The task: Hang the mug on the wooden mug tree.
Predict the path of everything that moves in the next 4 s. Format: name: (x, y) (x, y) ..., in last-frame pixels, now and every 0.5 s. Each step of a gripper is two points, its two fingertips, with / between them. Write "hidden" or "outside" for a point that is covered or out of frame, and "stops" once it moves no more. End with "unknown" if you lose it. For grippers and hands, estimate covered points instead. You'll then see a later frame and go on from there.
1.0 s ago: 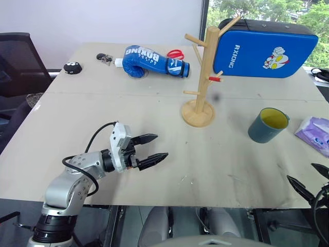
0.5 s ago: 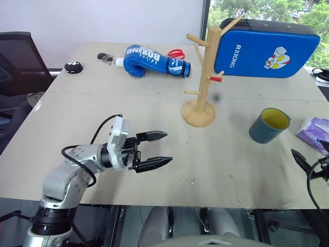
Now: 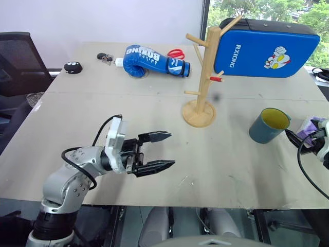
teal mug with yellow interior: (268, 126) (262, 124) (255, 122) (254, 121) (254, 120) (253, 117) (217, 104) (195, 97) (212, 99)
left gripper: (172, 134)/(175, 162) (172, 131)/(177, 158) (172, 128)/(178, 155) (172, 128)/(178, 154) (167, 127)/(174, 153) (159, 127)/(168, 151) (132, 123)/(142, 144) (128, 128)/(139, 149) (140, 128)/(153, 147)
right gripper: (285, 130)/(310, 120) (275, 130)/(299, 121) (265, 131)/(287, 122) (264, 128)/(280, 122) (264, 124)/(273, 119) (265, 121)/(269, 117) (231, 91)/(233, 87) (208, 86)/(210, 82) (235, 119)/(254, 96)

